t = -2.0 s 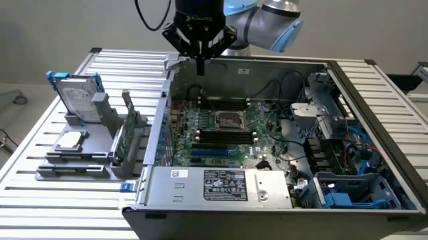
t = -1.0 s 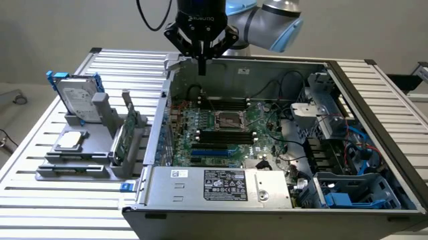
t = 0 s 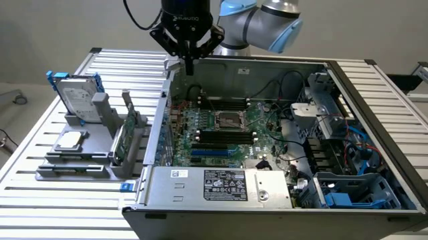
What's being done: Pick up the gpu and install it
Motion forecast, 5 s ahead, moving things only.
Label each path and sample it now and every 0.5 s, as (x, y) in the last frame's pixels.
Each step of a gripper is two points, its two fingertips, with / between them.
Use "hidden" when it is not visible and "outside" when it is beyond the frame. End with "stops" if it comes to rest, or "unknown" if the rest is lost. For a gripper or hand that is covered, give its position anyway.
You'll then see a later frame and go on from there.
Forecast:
gripper: (189, 72)/(189, 72) (178, 72)/(177, 72) (166, 73)/(166, 73) (154, 73)/(154, 73) (142, 74)/(142, 74) (131, 75)/(130, 75) (124, 76)/(124, 76) (121, 78)/(120, 78) (116, 79)/(115, 79) stops

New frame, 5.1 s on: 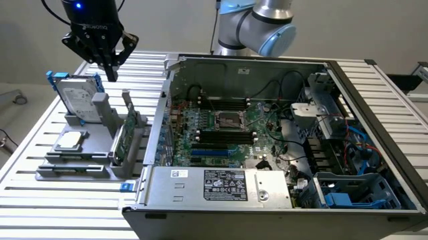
gripper: (114, 80)/(113, 80) (114, 79)/(113, 79) (114, 79)/(113, 79) (119, 80)/(109, 79) (120, 82)/(106, 81) (118, 89)/(105, 89) (117, 96)/(104, 95) (117, 100)/(104, 100) (118, 104)/(105, 104) (119, 108)/(106, 107) (119, 111)/(107, 110)

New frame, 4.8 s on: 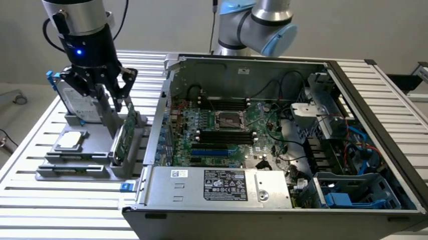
gripper: (119, 110)/(106, 109) (120, 113)/(108, 113) (121, 117)/(108, 116) (121, 121)/(109, 120) (122, 124)/(110, 124) (123, 127)/(112, 127) (125, 130)/(113, 129) (125, 132)/(114, 132) stops

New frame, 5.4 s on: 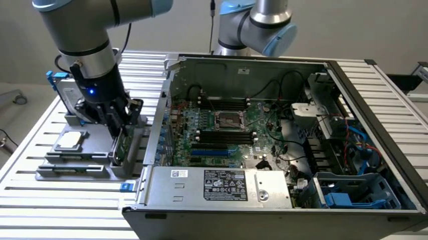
green graphics card: (124, 136) (124, 136) (124, 136) (124, 136) (124, 136) (124, 136) (123, 136) (122, 135) (121, 134) (118, 128) (115, 123)
gripper: (127, 133)/(116, 133) (128, 133)/(116, 133) (128, 132)/(116, 132) (126, 132)/(118, 132) (126, 132)/(119, 132) (126, 132)/(119, 132) (126, 132)/(119, 132) (125, 131)/(118, 131) (123, 126)/(116, 126) (121, 119)/(113, 119) (118, 112)/(110, 112)

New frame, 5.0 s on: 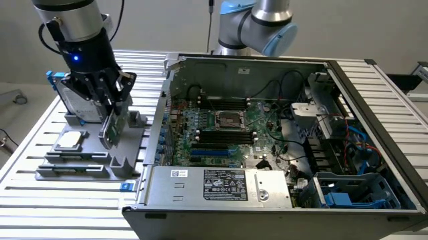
green graphics card: (115, 123) (112, 115) (109, 107) (107, 99) (116, 95) (126, 92) (137, 87) (148, 86) (160, 85) (171, 85) (186, 88)
gripper: (118, 112)/(110, 112) (115, 104)/(107, 104) (113, 96)/(104, 96) (111, 87)/(102, 87) (120, 82)/(111, 82) (131, 81)/(123, 81) (142, 73)/(133, 73) (154, 71)/(145, 70) (166, 70)/(157, 70) (178, 71)/(169, 71) (193, 76)/(185, 76)

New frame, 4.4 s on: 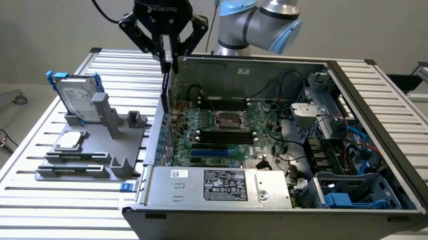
green graphics card: (169, 84) (183, 87) (197, 91) (211, 96) (218, 98) (225, 101) (232, 103) (236, 105) stops
gripper: (176, 71)/(167, 70) (191, 75)/(182, 75) (203, 79)/(194, 79) (215, 83)/(206, 83) (226, 88)/(218, 87) (236, 91)/(228, 91) stops

